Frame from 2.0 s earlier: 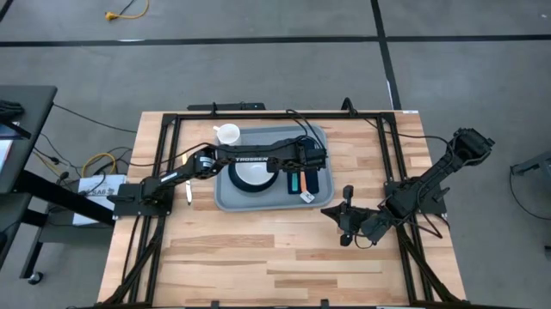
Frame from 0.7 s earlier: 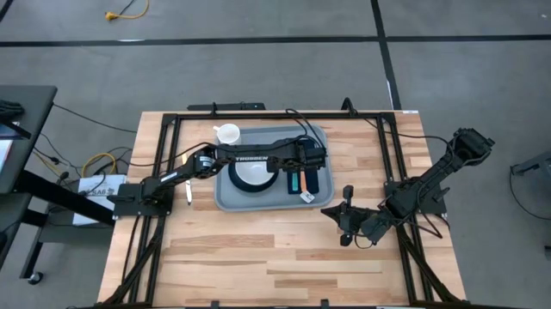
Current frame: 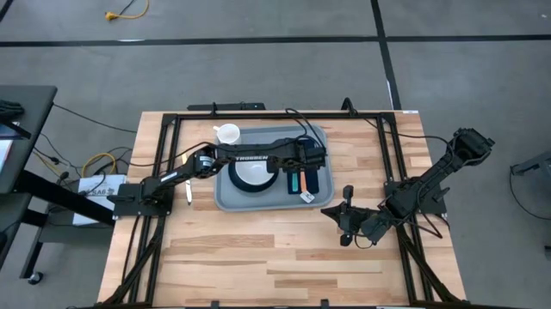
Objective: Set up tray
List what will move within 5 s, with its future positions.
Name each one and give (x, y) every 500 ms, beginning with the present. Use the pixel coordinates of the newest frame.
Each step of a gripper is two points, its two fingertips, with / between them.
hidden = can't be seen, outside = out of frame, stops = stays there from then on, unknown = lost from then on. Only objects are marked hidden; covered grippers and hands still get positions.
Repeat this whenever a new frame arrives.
robot's left gripper: (293, 165)/(295, 165) (293, 165)/(295, 165) (293, 165)/(295, 165) (293, 165)/(295, 165) (294, 165)/(296, 165) (294, 165)/(296, 165) (294, 165)/(296, 165) (292, 165)/(297, 165) (292, 166)/(297, 166) (293, 175)/(298, 175) (281, 157)/(285, 159)

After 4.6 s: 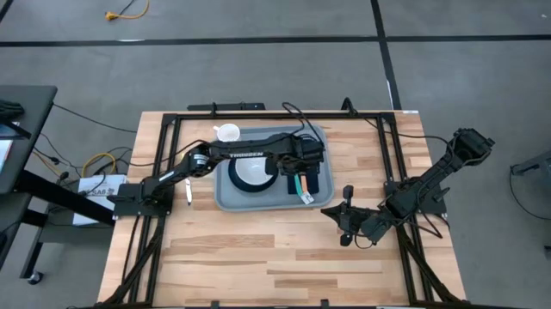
robot's left gripper: (293, 173)/(298, 173) (277, 154)/(281, 158) (266, 154)/(268, 159) (225, 159)/(228, 165) (213, 200)/(216, 204) (206, 205)/(210, 208) (208, 203)/(211, 207) (210, 197)/(213, 200) (198, 183)/(202, 184) (188, 166)/(193, 167) (178, 171)/(186, 172)
robot's right gripper: (321, 211)/(321, 211) (321, 211)/(321, 211) (321, 211)/(321, 211) (321, 211)/(321, 211) (321, 211)/(321, 211) (321, 211)/(321, 211) (321, 210)/(321, 210) (319, 203)/(319, 203) (316, 196)/(316, 196) stops

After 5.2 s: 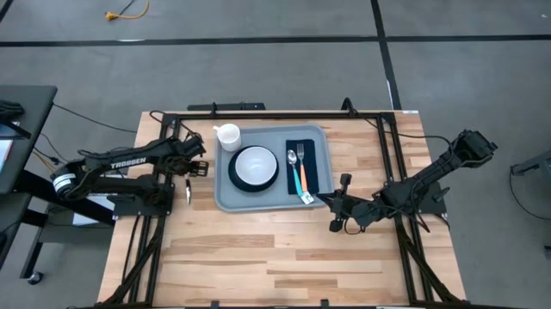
knife with yellow handle: (187, 179) (187, 179) (187, 179) (189, 179) (184, 174) (187, 160) (220, 138) (262, 180) (267, 205) (266, 204) (264, 219)
robot's left gripper: (184, 172)/(193, 173) (186, 168)/(195, 170) (184, 172)/(192, 174) (187, 175)/(188, 175) (182, 174)/(184, 174) (187, 151)/(189, 151) (224, 142)/(225, 143) (268, 180)/(268, 182) (270, 205)/(270, 208) (270, 204)/(269, 207) (267, 218)/(266, 221)
robot's right gripper: (316, 195)/(316, 195) (316, 195)/(316, 195) (316, 195)/(316, 195) (316, 195)/(316, 195) (316, 195)/(316, 195) (314, 196)/(314, 196) (312, 199)/(312, 198) (304, 198)/(304, 198) (301, 203)/(301, 203) (295, 219)/(295, 211) (290, 227)/(286, 211)

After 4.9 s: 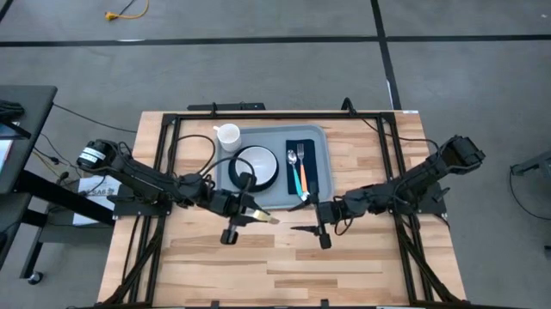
knife with yellow handle: (265, 217) (261, 225) (261, 227) (262, 229) (262, 229) (262, 223) (282, 205) (322, 182) (353, 165) (366, 163) (371, 159)
robot's left gripper: (268, 216)/(268, 219) (263, 224)/(261, 226) (264, 228)/(262, 231) (262, 233)/(260, 235) (264, 229)/(263, 232) (267, 222)/(262, 235) (271, 217)/(266, 234) (272, 194)/(274, 211) (273, 195)/(275, 212) (270, 184)/(274, 199) (254, 173)/(258, 186)
robot's right gripper: (291, 228)/(288, 212) (282, 237)/(277, 223) (274, 238)/(269, 225) (273, 235)/(270, 229) (272, 232)/(272, 232) (271, 231)/(271, 231) (281, 206)/(281, 206) (321, 168)/(321, 168) (336, 152)/(336, 152) (352, 145)/(352, 145) (361, 144)/(361, 144)

